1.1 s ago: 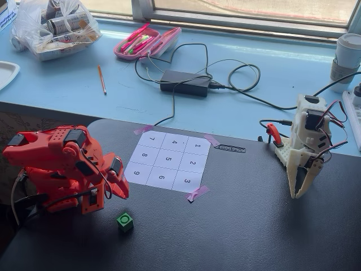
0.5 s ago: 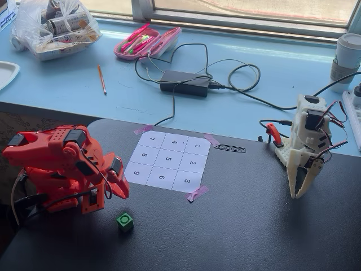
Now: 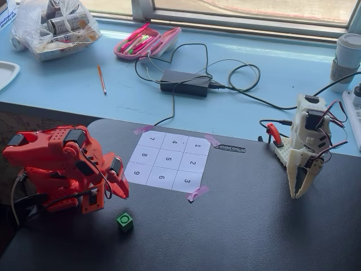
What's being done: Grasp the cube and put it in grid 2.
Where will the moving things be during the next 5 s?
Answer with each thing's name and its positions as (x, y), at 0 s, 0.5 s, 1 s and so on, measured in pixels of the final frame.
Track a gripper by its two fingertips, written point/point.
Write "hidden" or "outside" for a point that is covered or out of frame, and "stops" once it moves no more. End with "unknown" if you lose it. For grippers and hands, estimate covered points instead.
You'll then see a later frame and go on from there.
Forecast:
green cube: (125, 222) (125, 222) (125, 222) (125, 222) (125, 222) (125, 222) (125, 221) (124, 219) (124, 217) (163, 175) (189, 146)
left red gripper: (125, 199)/(128, 197) (126, 199)/(129, 197) (126, 194)/(132, 192) (126, 190)/(135, 188) (123, 197)/(138, 199) (119, 210)/(139, 218) (119, 214)/(136, 222) (119, 218)/(133, 222) (120, 221)/(129, 222) (159, 178)/(171, 179) (185, 145)/(197, 143)

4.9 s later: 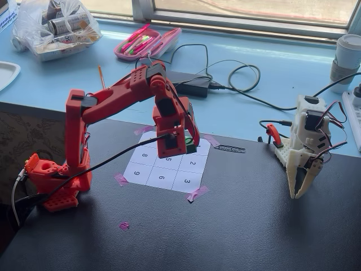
green cube: (189, 146) hidden hidden hidden (191, 158) stops
left red gripper: (184, 148)/(197, 146) (188, 134)/(200, 132) (186, 155)/(198, 153) (185, 158)/(198, 156) (184, 159)/(199, 156) (185, 151)/(203, 146) (185, 119)/(204, 105) (154, 124)/(168, 106) (137, 160)/(150, 146) (130, 193)/(145, 186) (127, 201)/(133, 199)

